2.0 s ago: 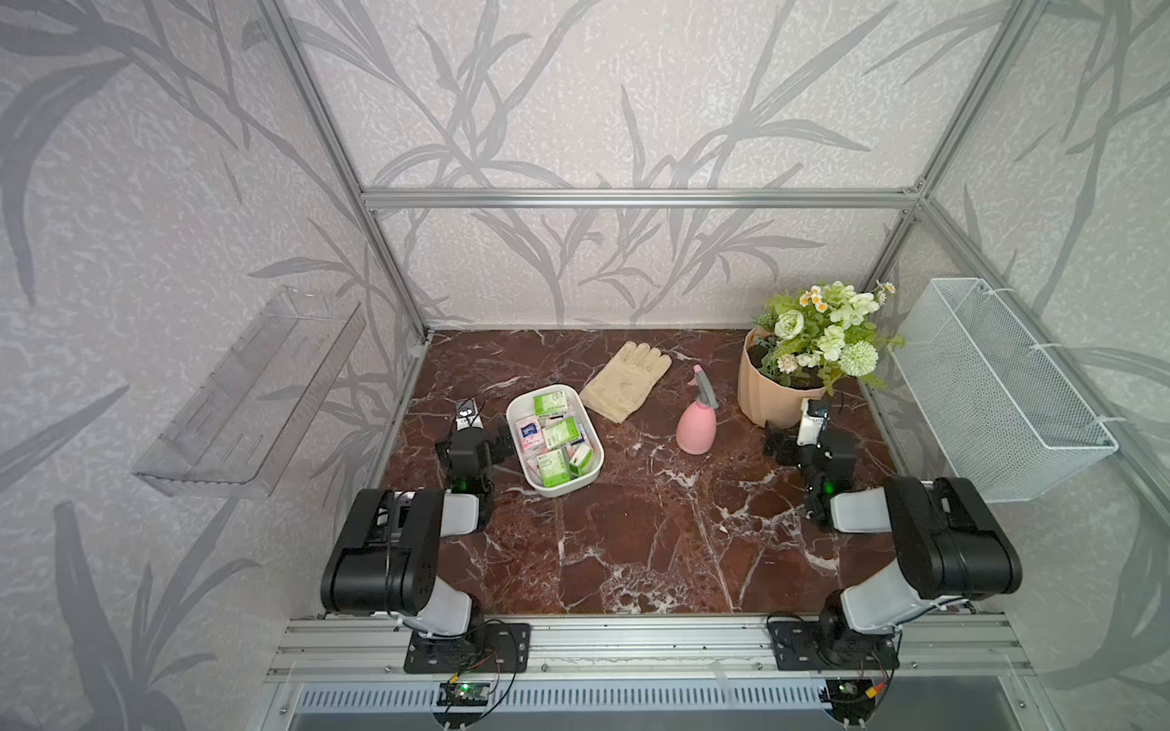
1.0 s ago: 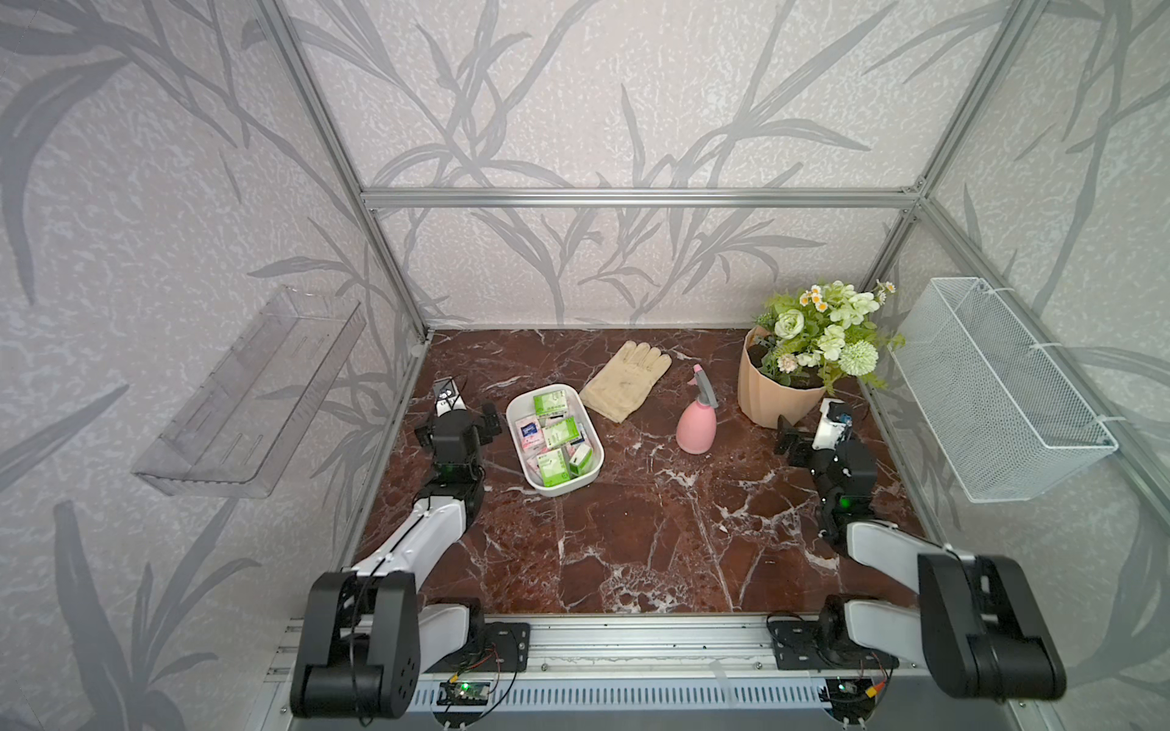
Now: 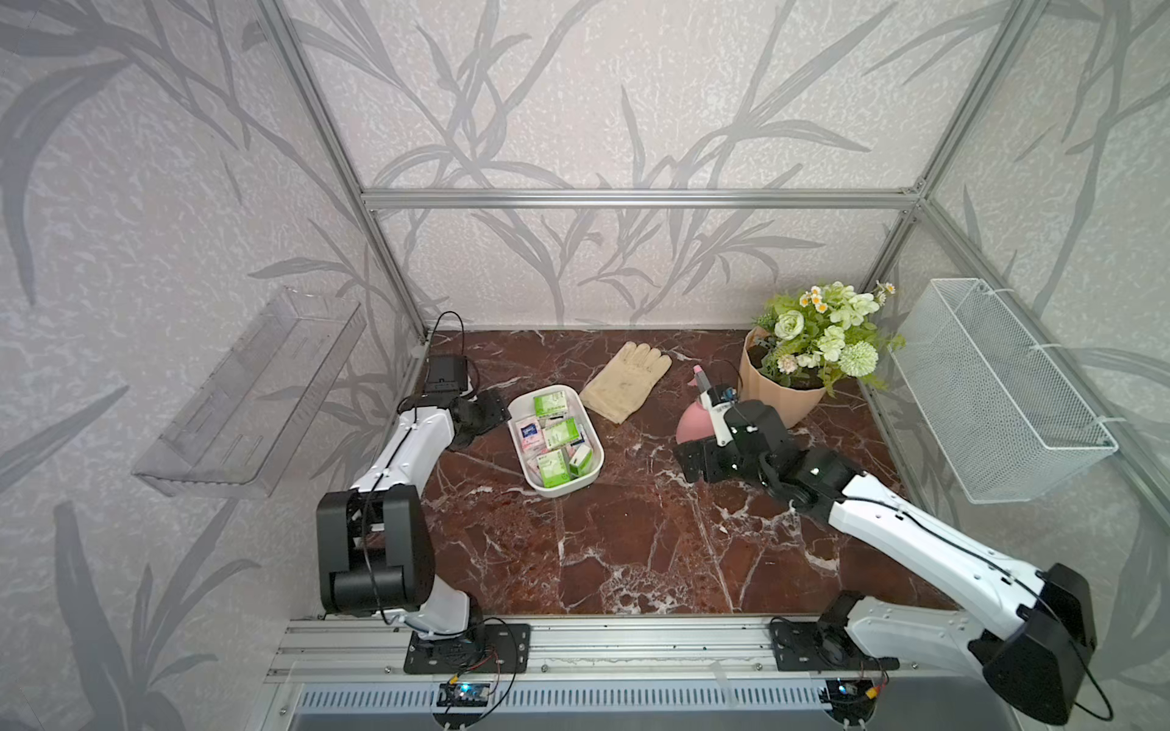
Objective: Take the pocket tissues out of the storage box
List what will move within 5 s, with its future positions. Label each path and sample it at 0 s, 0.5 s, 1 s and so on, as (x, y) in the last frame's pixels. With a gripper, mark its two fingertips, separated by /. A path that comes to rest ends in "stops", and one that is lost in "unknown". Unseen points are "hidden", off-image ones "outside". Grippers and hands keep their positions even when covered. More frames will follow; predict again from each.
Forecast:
white storage box: (554, 439) (565, 438) (592, 437) (604, 436) stops
green tissue pack: (559, 433) (570, 432) (598, 430) (610, 428) (615, 429) (616, 429) (616, 429) (616, 429) (614, 428) (601, 417) hidden
green tissue pack: (552, 468) (563, 467) (589, 465) (597, 462) stops
green tissue pack: (581, 457) (591, 456) (616, 455) (625, 456) stops
green tissue pack: (550, 402) (560, 402) (585, 400) (602, 398) (609, 397) (609, 397) hidden hidden hidden (609, 397) (609, 397)
pink tissue pack: (574, 440) (584, 440) (611, 440) (622, 439) stops
robot's left gripper: (477, 428)/(506, 411) (513, 432)/(522, 426) (550, 433)/(555, 430) (566, 419)/(581, 411) (552, 401)/(585, 403) (591, 402)/(612, 429) (613, 414)/(623, 444) (620, 417)/(627, 441) (621, 422)/(627, 438) (597, 409)/(610, 422) (542, 451)/(560, 453)
robot's right gripper: (675, 449)/(718, 438) (651, 462)/(694, 447) (650, 465)/(692, 449) (641, 457)/(683, 444) (642, 450)/(686, 437) (674, 446)/(719, 438) (688, 441)/(733, 437) (688, 442)/(732, 438) (686, 442)/(730, 437) (681, 442)/(724, 439) (672, 449)/(714, 446)

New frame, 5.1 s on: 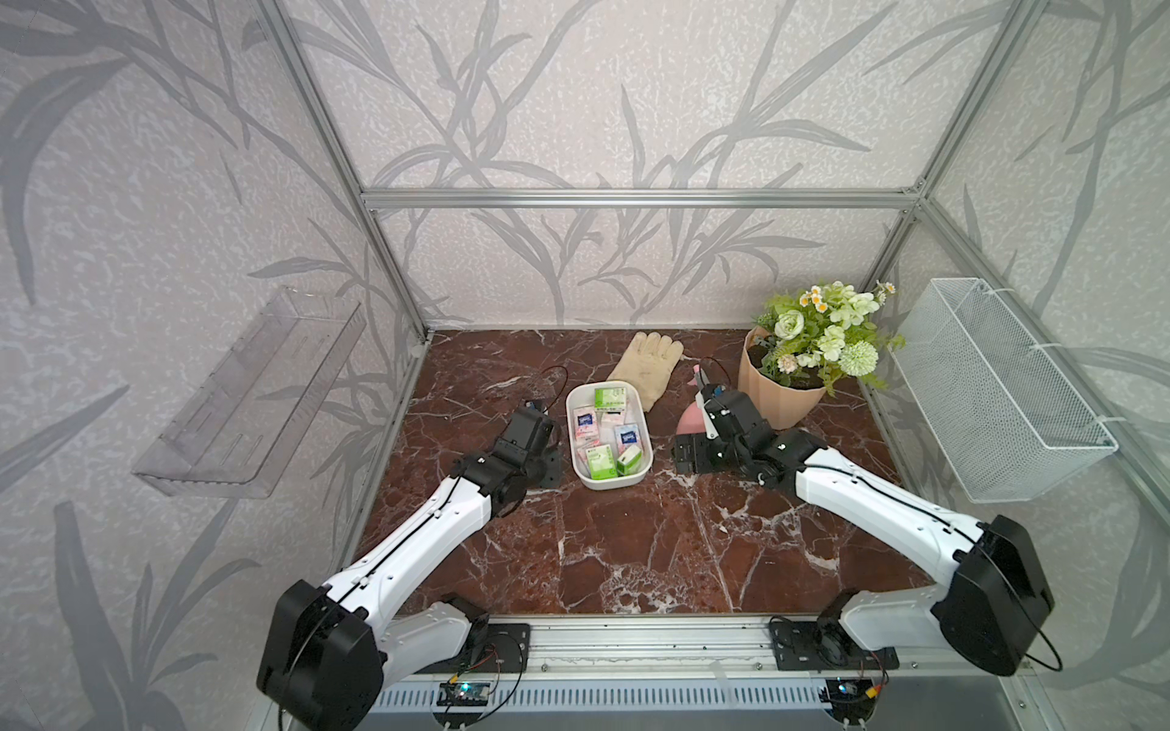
robot's left gripper: (537, 464)/(556, 464) (538, 497)/(556, 495) (540, 501)/(562, 499) (528, 489)/(564, 486) (510, 456)/(559, 453) (495, 479)/(544, 472) (495, 486)/(544, 481) (499, 487)/(547, 481) (503, 484)/(550, 480) (502, 483)/(549, 478) (498, 474)/(546, 472)
robot's right gripper: (671, 449)/(713, 446) (667, 444)/(710, 441) (668, 441)/(710, 438) (664, 440)/(708, 437) (629, 445)/(673, 436) (594, 450)/(628, 444) (583, 453)/(616, 448) (579, 459)/(611, 454) (588, 463)/(610, 460) (582, 446)/(606, 445) (605, 465)/(630, 465)

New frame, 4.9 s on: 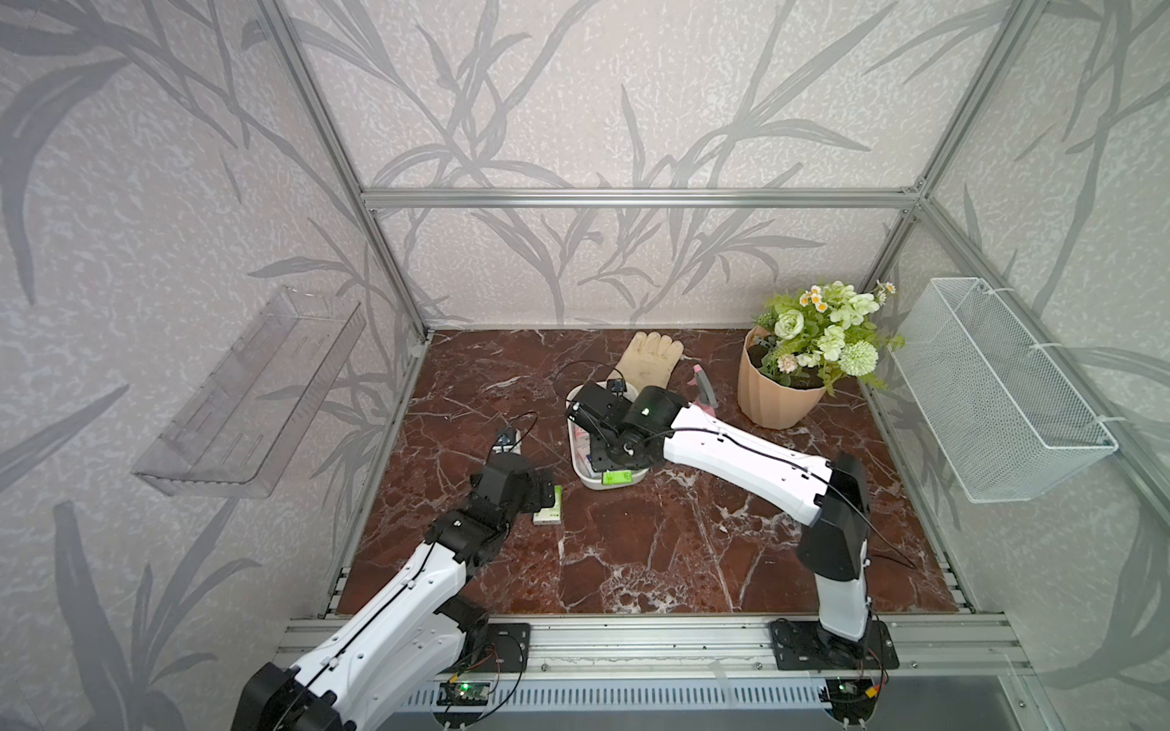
green tissue pack: (616, 464) (637, 505) (636, 519) (624, 512) (617, 507) stops
robot's right gripper: (598, 456)/(623, 456) (623, 504)/(648, 504) (620, 516)/(645, 517) (606, 505)/(629, 506) (596, 499)/(627, 499) (599, 463)/(636, 462) (602, 442)/(638, 433) (601, 453)/(637, 437) (606, 461)/(638, 445) (610, 464)/(637, 450) (616, 467)/(638, 455)

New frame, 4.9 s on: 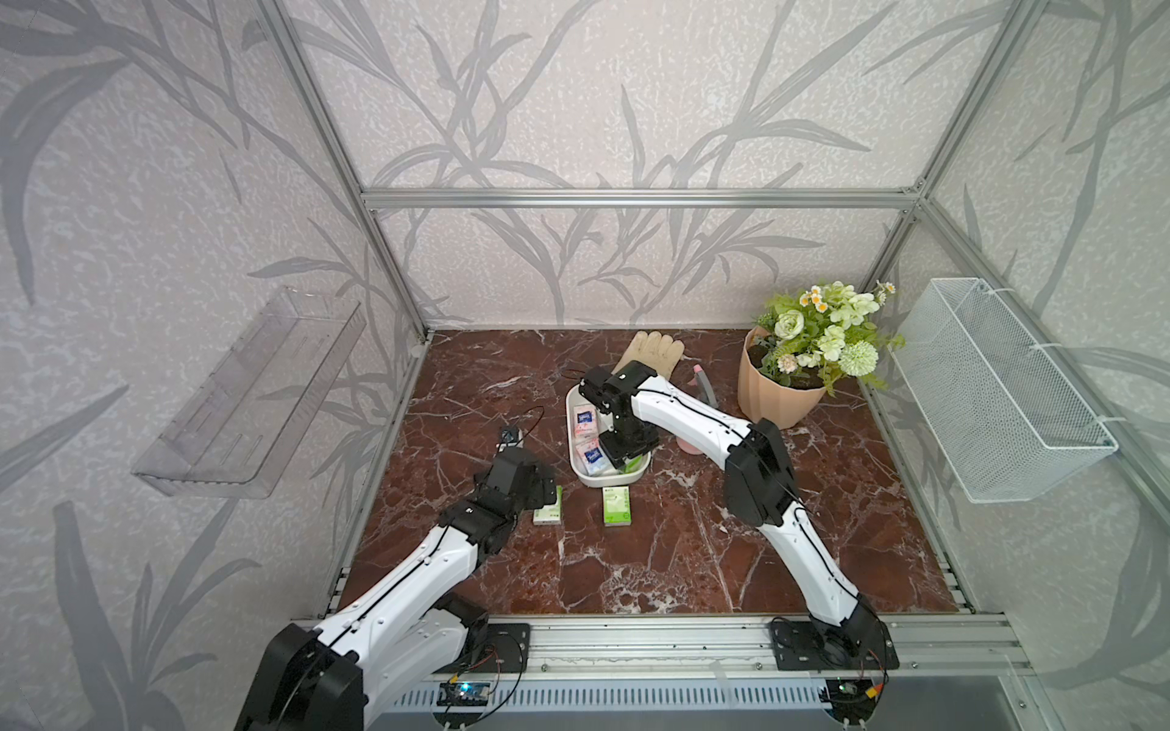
green tissue pack: (627, 457) hidden hidden hidden hidden (680, 493) stops
robot's right gripper: (616, 467)/(638, 455) (624, 445)/(646, 437) (662, 463)/(687, 460) (667, 480)/(691, 484) (661, 486)/(686, 491) (661, 496)/(694, 503) (652, 477)/(691, 481) (619, 420)/(664, 404) (596, 402)/(629, 376) (599, 409)/(625, 383) (594, 411)/(618, 384)

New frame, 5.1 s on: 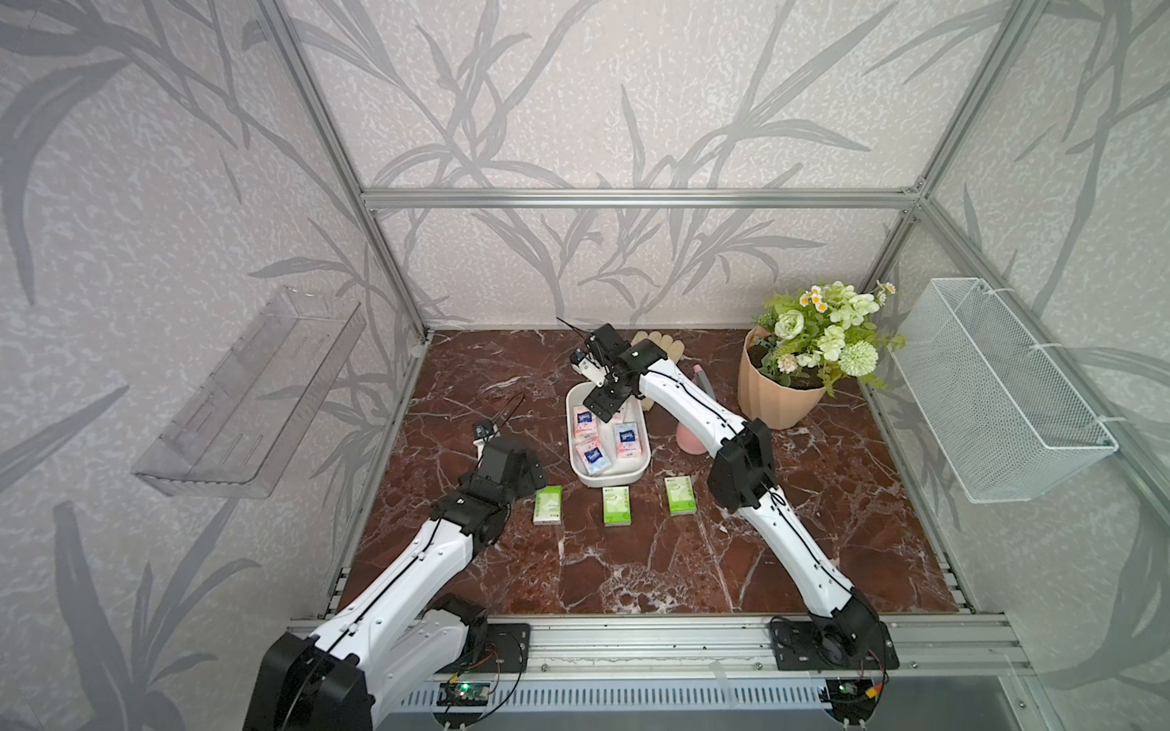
green tissue pack: hidden hidden (603, 397) hidden hidden hidden hidden (671, 429) hidden hidden (729, 495)
robot's left gripper: (485, 477)/(531, 461) (483, 477)/(529, 460) (483, 478)/(529, 462) (483, 479)/(529, 462) (483, 480)/(529, 463) (482, 473)/(529, 458) (487, 462)/(533, 448) (491, 452)/(537, 440) (496, 448)/(542, 437) stops
robot's right gripper: (594, 410)/(618, 384) (597, 410)/(619, 384) (599, 421)/(619, 399) (591, 412)/(617, 389) (594, 415)/(613, 400) (595, 407)/(612, 396) (609, 416)/(629, 405) (690, 464)/(714, 458) (725, 492)/(749, 490) (719, 496)/(743, 494) (715, 501)/(749, 497)

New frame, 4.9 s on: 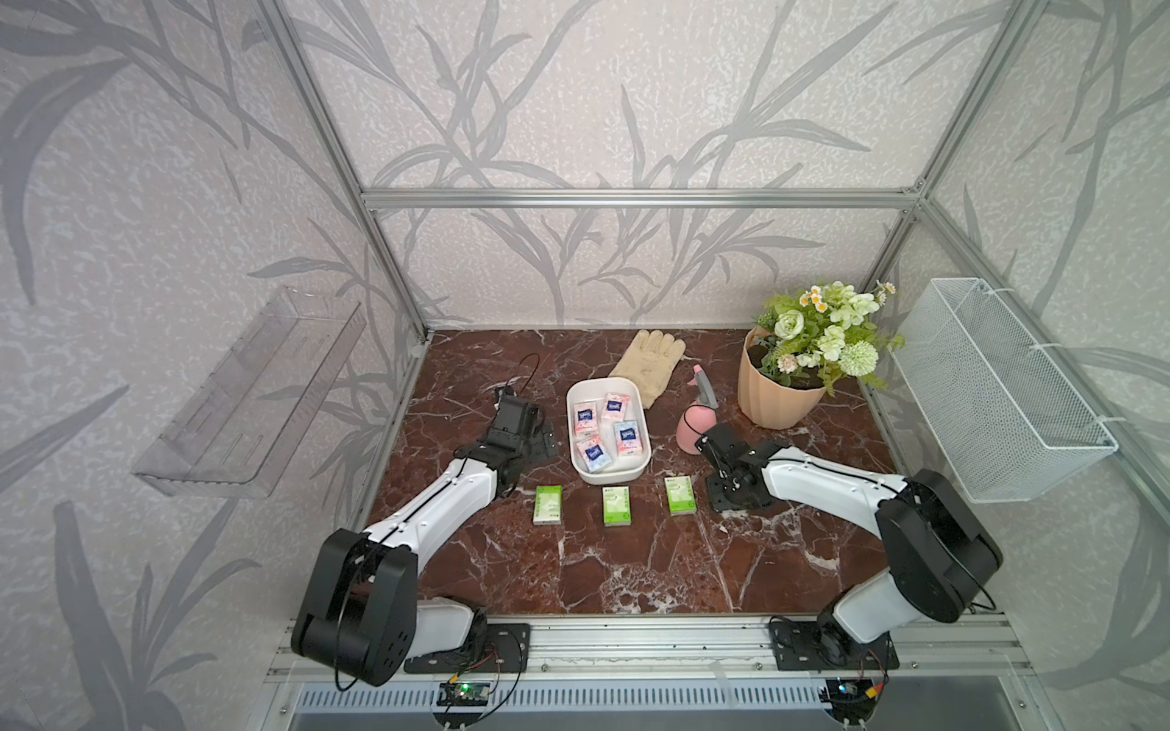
robot's left gripper: (500, 446)/(545, 436) (507, 426)/(553, 418) (551, 409)/(594, 408) (593, 425)/(626, 427) (608, 433)/(637, 434) (612, 436)/(640, 435) (608, 436)/(636, 436) (604, 432)/(633, 434) (609, 438)/(633, 439) (612, 431)/(630, 433) (589, 420)/(610, 421)
robot's right gripper: (715, 501)/(746, 498) (718, 481)/(761, 478) (723, 457)/(772, 457) (724, 445)/(773, 447) (724, 445)/(773, 447) (727, 443)/(776, 446) (727, 441)/(776, 444) (722, 444)/(770, 446) (722, 444)/(769, 446) (723, 439)/(771, 443) (731, 432)/(778, 438)

